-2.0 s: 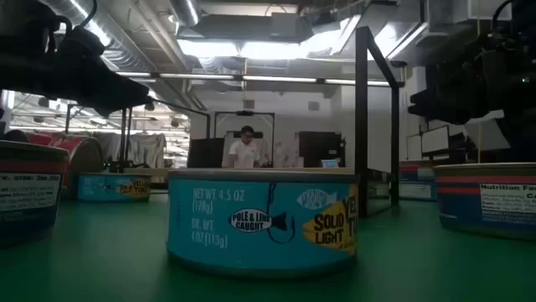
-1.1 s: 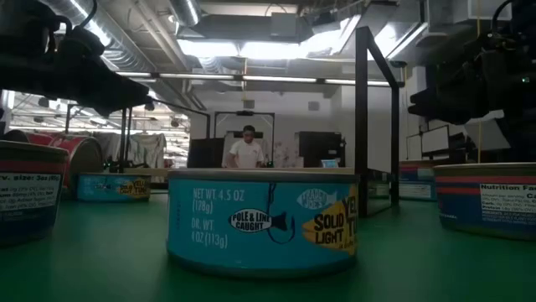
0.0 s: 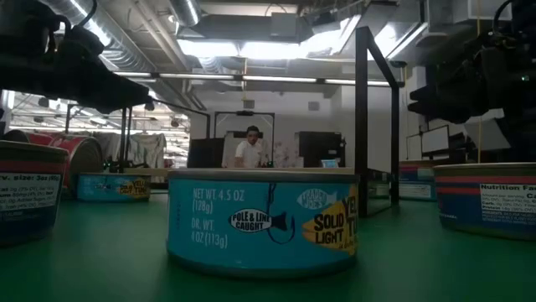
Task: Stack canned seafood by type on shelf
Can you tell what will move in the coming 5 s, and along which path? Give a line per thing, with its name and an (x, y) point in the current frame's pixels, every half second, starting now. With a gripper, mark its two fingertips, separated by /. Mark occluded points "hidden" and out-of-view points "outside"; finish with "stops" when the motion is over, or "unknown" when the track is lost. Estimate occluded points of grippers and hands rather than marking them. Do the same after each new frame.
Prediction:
blue tuna can: (330, 174) (330, 174) (330, 174) (330, 174) (330, 174) (330, 174) (330, 174) (330, 174) (328, 174) (311, 159) (282, 134)
robot's right gripper: (410, 97)/(407, 108) (407, 99)/(408, 109) (408, 71)/(406, 90) (385, 39)/(396, 56) (341, 80)/(358, 90) (313, 134)/(332, 139) (318, 150)/(337, 151) (316, 165)/(335, 165) (321, 165)/(329, 164) (311, 148)/(317, 148) (277, 117)/(282, 118)

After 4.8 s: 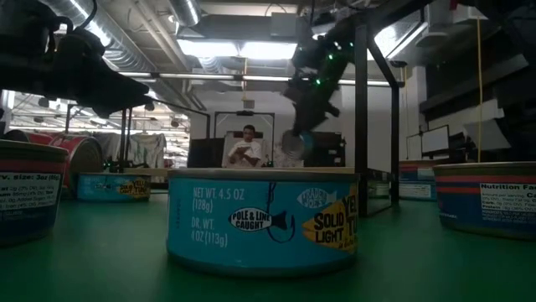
blue tuna can: (297, 144) (258, 118) (238, 116) (229, 131) (221, 146) (214, 155) (210, 162) stops
robot's left gripper: (151, 100)/(149, 91) (151, 100)/(149, 91) (151, 100)/(149, 91) (151, 100)/(149, 91) (151, 100)/(149, 91) (151, 100)/(149, 91) (151, 100)/(149, 90) (153, 66)/(147, 48) (155, 41)/(147, 20) (179, 36)/(176, 17) (161, 38)/(161, 15)
robot's right gripper: (291, 129)/(297, 131) (259, 105)/(263, 104) (225, 97)/(229, 94) (221, 134)/(224, 127) (222, 145)/(225, 138) (218, 149)/(221, 138) (213, 150)/(217, 139) (215, 137)/(218, 127) (229, 109)/(230, 101) (279, 65)/(276, 63) (340, 56)/(339, 54)

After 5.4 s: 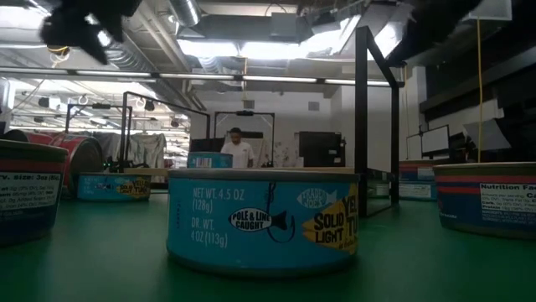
red salmon can: (72, 166) (72, 166) (72, 166) (72, 166) (73, 166) (77, 166) (90, 150) (132, 117) (194, 80) (209, 84) (193, 115)
red salmon can: (23, 164) (23, 164) (23, 164) (23, 164) (16, 164) (10, 164) stops
blue and yellow tuna can: (114, 187) (114, 187) (114, 187) (114, 187) (114, 187) (114, 187) (122, 188) (129, 188) stops
robot's left gripper: (101, 67)/(115, 48) (55, 91)/(80, 84) (58, 108)/(84, 107) (59, 124)/(88, 126) (59, 148)/(89, 149) (66, 154)/(85, 154) (86, 137)/(102, 135) (116, 105)/(129, 101) (194, 74)/(202, 67) (204, 82)/(208, 83) (175, 124)/(172, 133)
robot's right gripper: (386, 65)/(386, 65) (404, 78)/(404, 80) (397, 76)/(395, 80) stops

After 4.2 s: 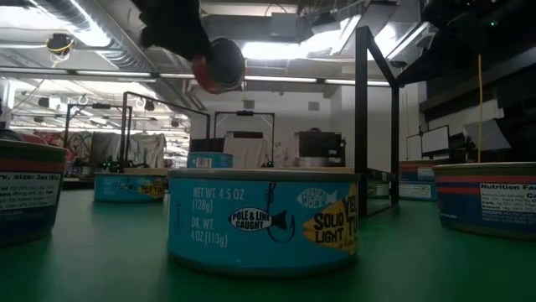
red salmon can: (219, 65) (202, 96) (186, 127) (177, 149) (176, 156) stops
robot's left gripper: (207, 64)/(214, 59) (198, 110)/(199, 115) (168, 130)/(164, 140) (166, 142)/(158, 155) (164, 142)/(155, 160) (158, 117)/(151, 129) (82, 105)/(73, 108) (9, 85)/(34, 95) (11, 74)/(32, 81) (52, 97)/(28, 94) (31, 121)/outside

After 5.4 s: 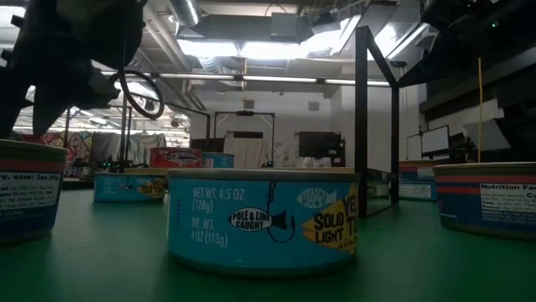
robot's left gripper: (35, 136)/outside (46, 148)/(8, 154) (42, 148)/(13, 152) (18, 150)/(16, 150) (4, 147)/outside outside outside outside/(8, 93) outside outside outside

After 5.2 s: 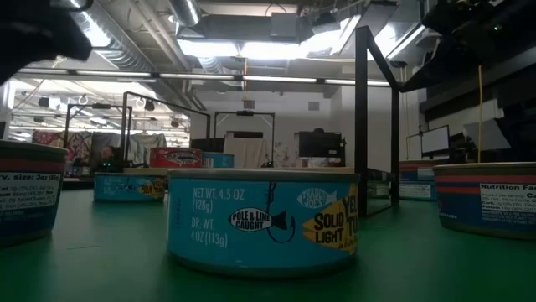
red salmon can: hidden hidden hidden (35, 154) (116, 102) (156, 91) (183, 105) (183, 123) (182, 124) stops
robot's left gripper: outside outside outside outside/(30, 147) (102, 105)/(125, 91) (155, 101)/(171, 87) (185, 117)/(199, 103) (188, 132)/(201, 119) (188, 133)/(200, 120) (181, 139)/(195, 127) (181, 140)/(195, 128)

